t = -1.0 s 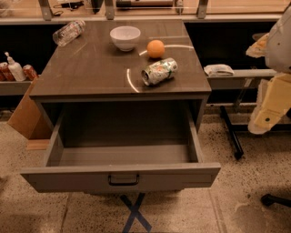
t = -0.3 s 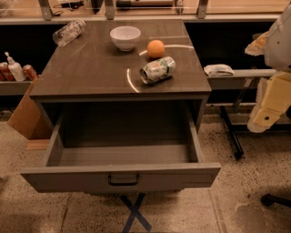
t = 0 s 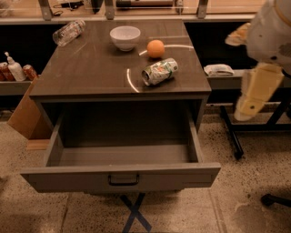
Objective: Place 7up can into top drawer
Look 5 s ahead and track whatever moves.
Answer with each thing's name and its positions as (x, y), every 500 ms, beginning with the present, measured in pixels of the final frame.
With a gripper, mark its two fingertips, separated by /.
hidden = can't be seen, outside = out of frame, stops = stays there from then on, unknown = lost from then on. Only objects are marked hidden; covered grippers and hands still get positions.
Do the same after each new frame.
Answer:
robot gripper: (240, 117)/(226, 41) (214, 103)/(191, 33) (211, 106)/(191, 37) (206, 101)/(191, 40) (199, 96)/(185, 40) (191, 92)/(176, 39) (183, 87)/(168, 38) (177, 88)/(162, 39) (175, 88)/(160, 42) (167, 83)/(158, 54) (163, 80)/(156, 60)

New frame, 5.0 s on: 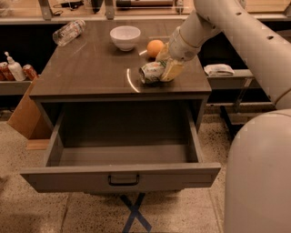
green and white 7up can: (157, 71) (158, 74) (161, 80) (163, 87) (164, 92) (164, 107) (163, 119) (160, 125) (156, 129) (154, 130) (152, 131)
robot gripper: (163, 80)/(156, 60) (164, 83)/(156, 62) (170, 89)/(161, 66) (171, 98)/(162, 73) (172, 102)/(163, 78) (171, 117)/(165, 93) (168, 130)/(164, 108) (164, 135)/(162, 115) (159, 138)/(159, 119) (156, 139)/(158, 121) (154, 140)/(157, 122)

